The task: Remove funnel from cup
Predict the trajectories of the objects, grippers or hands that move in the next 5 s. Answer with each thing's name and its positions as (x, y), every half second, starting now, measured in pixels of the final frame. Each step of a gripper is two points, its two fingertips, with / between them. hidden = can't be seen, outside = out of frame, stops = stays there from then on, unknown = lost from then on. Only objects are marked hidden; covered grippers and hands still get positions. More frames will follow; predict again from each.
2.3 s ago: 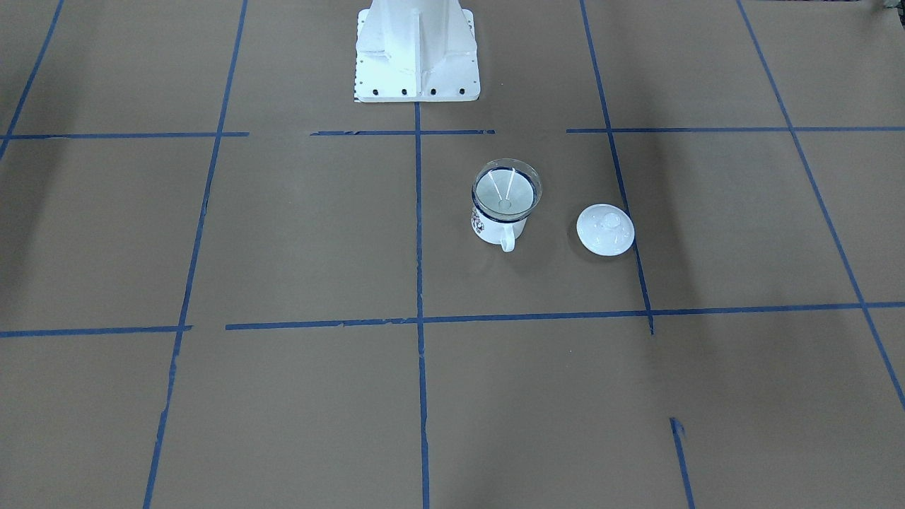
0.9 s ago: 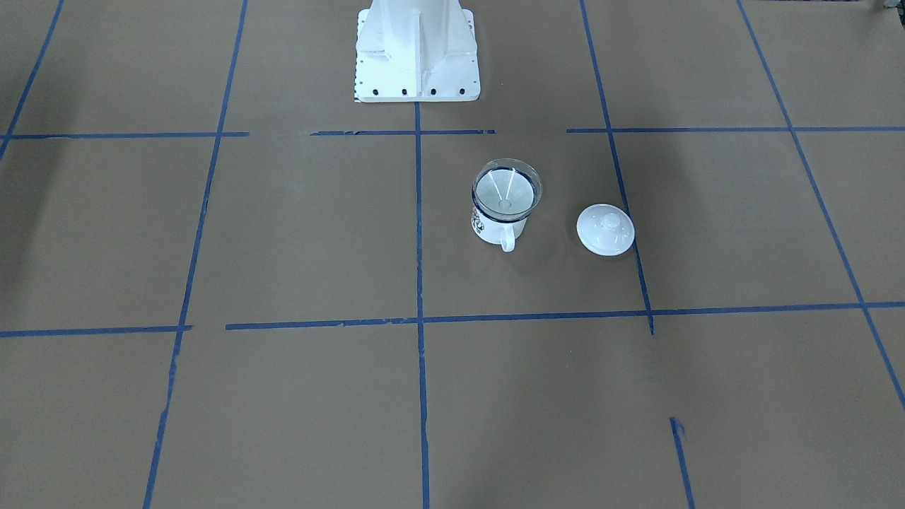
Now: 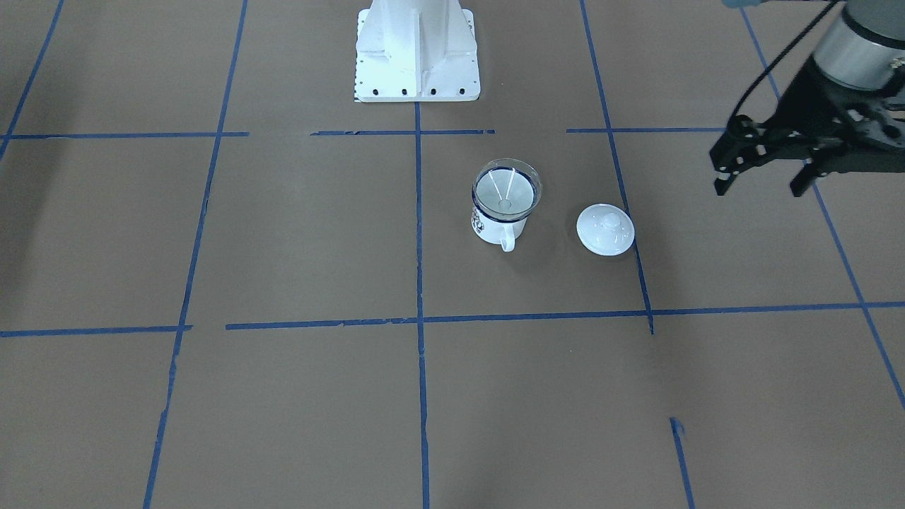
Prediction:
clear funnel: (506, 192) (506, 192) (506, 192) (506, 192) (506, 192) (506, 192) (507, 190) (511, 187) (533, 182) (554, 177) (574, 198)
robot's left gripper: (753, 190)/(684, 189) (634, 177)/(572, 176) (547, 168)/(491, 172) (505, 180)/(459, 185) (498, 185)/(458, 190) (493, 191)/(465, 194) (487, 194)/(468, 196) (476, 191)/(474, 192) (477, 175)/(475, 175) (520, 148)/(517, 149) (533, 210)/(530, 211)

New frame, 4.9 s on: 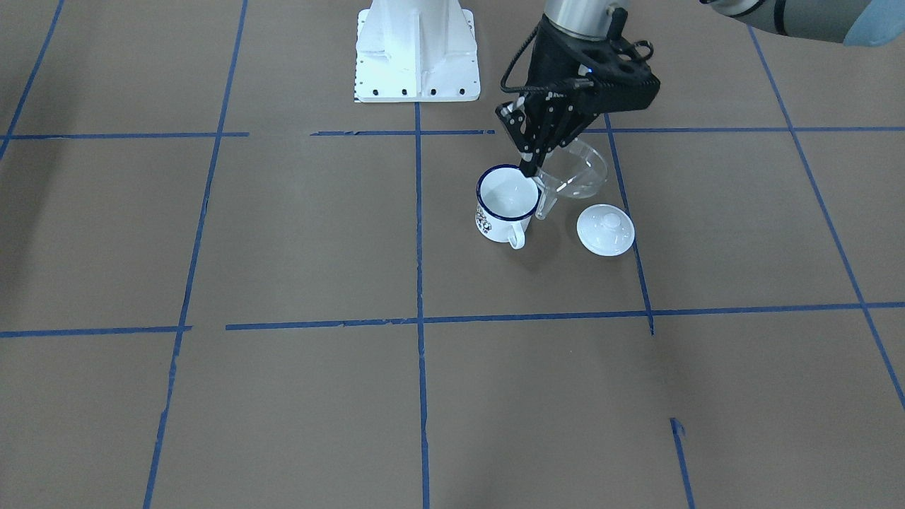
clear funnel: (570, 174) (583, 258) (597, 342) (602, 371) (602, 378) (597, 377) stops
robot's left gripper: (529, 175)/(527, 175) (547, 289)/(546, 290) (586, 366)/(585, 367) (609, 395)/(608, 396) (601, 384)/(601, 386) (597, 381)/(597, 383) (595, 367)/(588, 383) (605, 303)/(581, 317) (615, 246)/(575, 256) (626, 234)/(579, 241) (634, 234)/(586, 239)

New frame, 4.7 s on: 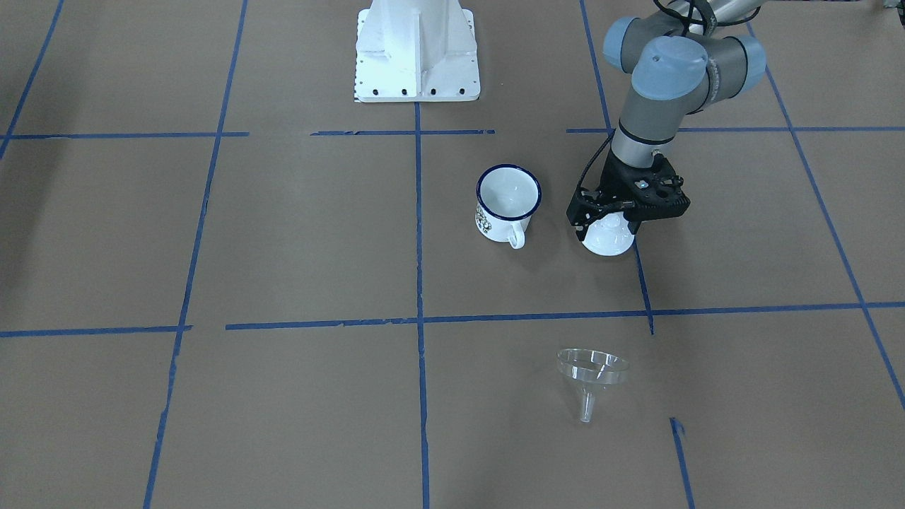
white round lid: (605, 229) (605, 229) (605, 229) (605, 229) (605, 229) (603, 227) (605, 209) (603, 192) (564, 191) (526, 190) (509, 189)
robot's left gripper: (630, 234)/(583, 240) (638, 233)/(591, 238) (641, 230)/(596, 235) (633, 226)/(594, 230) (629, 226)/(596, 229) (619, 225)/(601, 227) (617, 206)/(599, 207) (623, 185)/(602, 187) (556, 177)/(535, 181) (526, 186)/(507, 190) (524, 185)/(505, 190)

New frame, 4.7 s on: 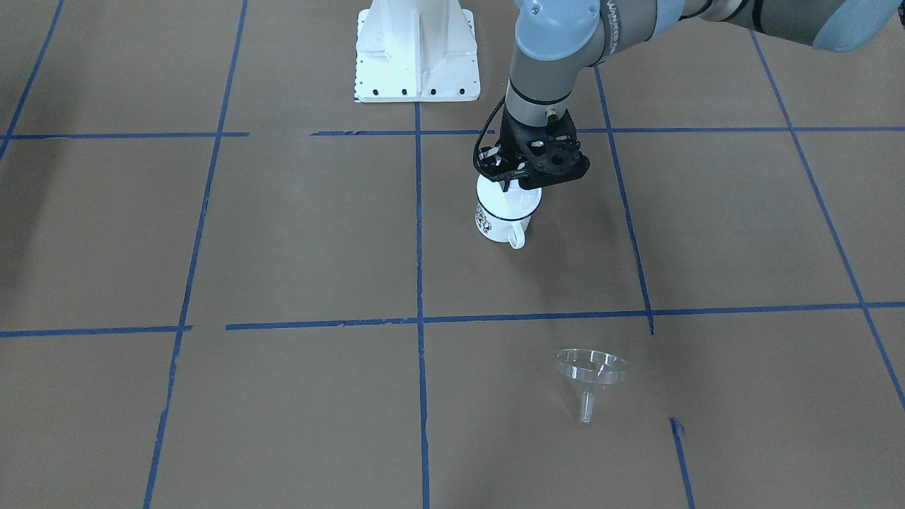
robot's left gripper: (524, 186)/(505, 191) (524, 185)/(505, 189) (524, 184)/(505, 188) (522, 181)/(503, 185) (523, 181)/(502, 186) (540, 172)/(489, 183) (536, 166)/(484, 175) (509, 182)/(459, 189) (497, 190)/(447, 197) (490, 192)/(441, 198) (487, 193)/(439, 199)

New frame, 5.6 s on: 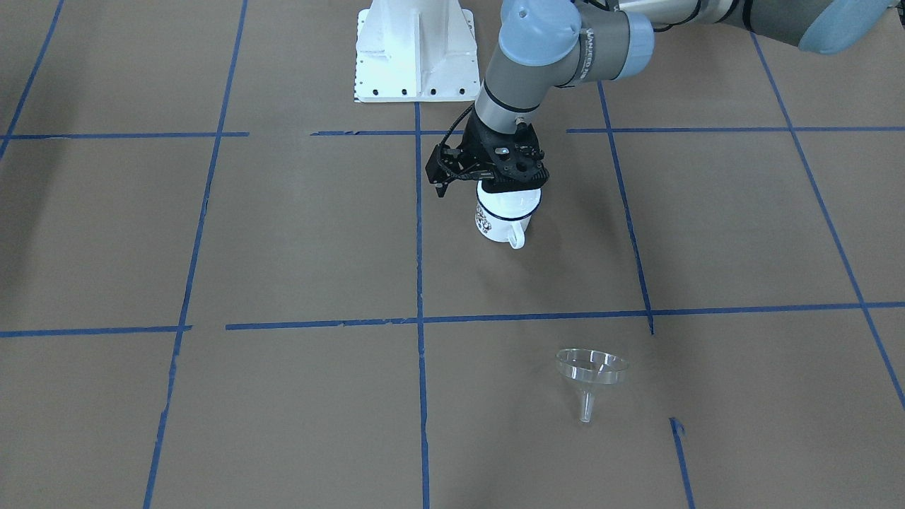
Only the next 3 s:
robot's left gripper: (493, 194)/(444, 199) (583, 200)/(525, 201) (783, 230)/(715, 223) outside outside outside outside

